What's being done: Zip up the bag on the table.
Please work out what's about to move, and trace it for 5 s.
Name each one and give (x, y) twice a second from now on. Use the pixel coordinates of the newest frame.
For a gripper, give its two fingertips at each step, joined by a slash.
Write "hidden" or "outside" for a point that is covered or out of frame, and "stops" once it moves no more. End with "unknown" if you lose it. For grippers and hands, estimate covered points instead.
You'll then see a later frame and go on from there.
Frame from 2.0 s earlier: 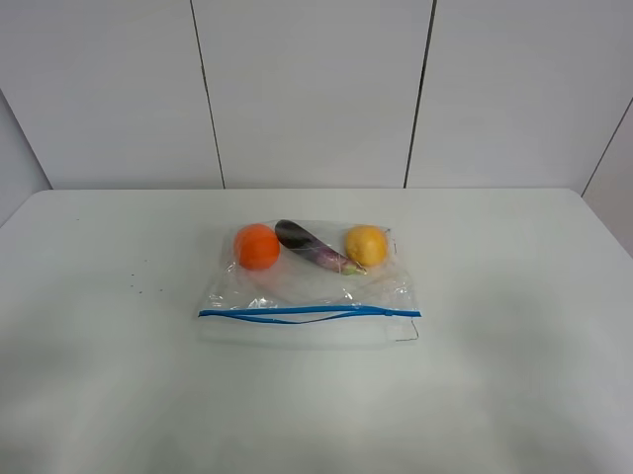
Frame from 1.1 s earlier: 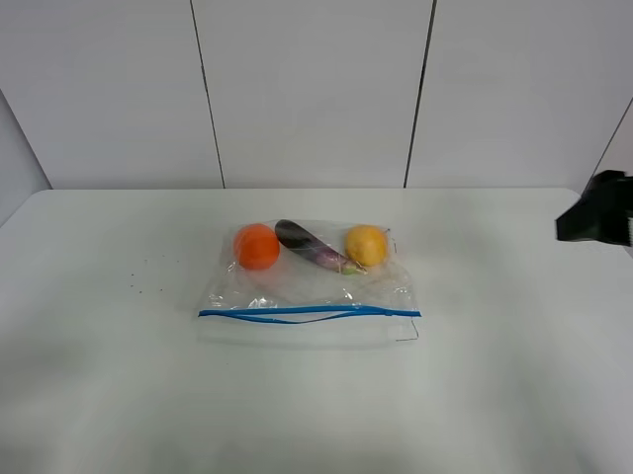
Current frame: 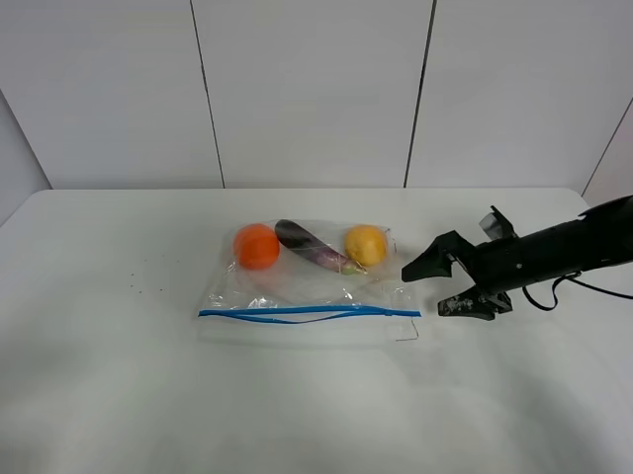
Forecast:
clear zip bag with blue zipper, holding produce: (311, 274) (311, 274) (311, 274) (311, 274) (309, 271) (307, 266) (302, 255) (300, 241) (298, 239) stops
right gripper: (403, 278)/(439, 311) (396, 264)/(424, 296) (389, 272)/(416, 305) (374, 284)/(398, 315) (381, 295)/(389, 306) (382, 295)/(385, 301) (377, 280)/(379, 287) (377, 247)/(378, 255) (365, 243)/(367, 252) (357, 242)/(359, 251) (356, 242)/(358, 251)

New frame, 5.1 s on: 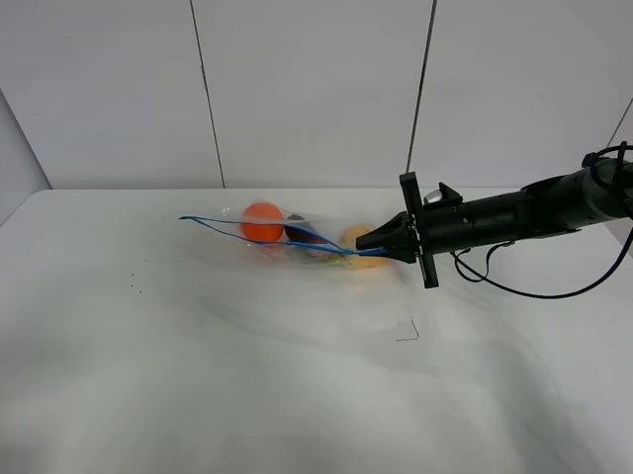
left gripper: outside outside outside (209, 72)/(227, 138) (336, 182)/(339, 242) (357, 224)/(357, 278) (360, 234)/(360, 274) (355, 242)/(355, 260) (355, 246)/(355, 256) (355, 249)/(355, 258) (347, 254)/(347, 263)

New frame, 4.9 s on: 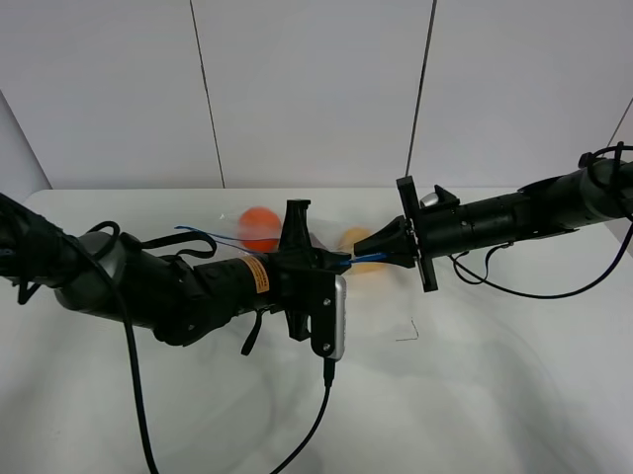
left gripper: (351, 256)/(351, 265) (327, 243)/(327, 252) (276, 223)/(277, 232) (215, 218)/(216, 226) (185, 218)/(187, 226) (177, 221)/(181, 233) (174, 227)/(175, 250) (161, 247)/(176, 266) (112, 267)/(145, 278) (54, 285)/(106, 290) (0, 326)/(56, 333)

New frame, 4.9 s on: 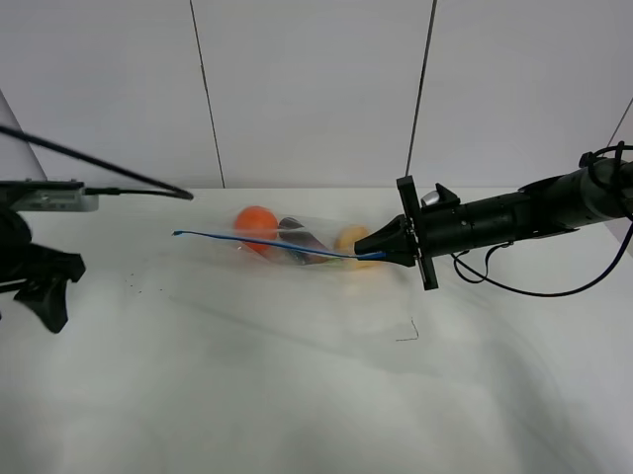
clear zip bag with blue zipper, holding produce: (288, 242) (288, 242) (288, 242) (288, 242) (288, 242) (288, 242) (289, 258) (292, 279) stops
right gripper: (355, 247)/(357, 256) (355, 247)/(357, 256) (355, 247)/(357, 256) (355, 247)/(357, 256) (355, 247)/(357, 256) (355, 247)/(357, 256) (357, 234)/(391, 279) (441, 219)/(502, 225) (472, 227)/(538, 227) (545, 325)/(623, 329) (610, 376)/(631, 380)

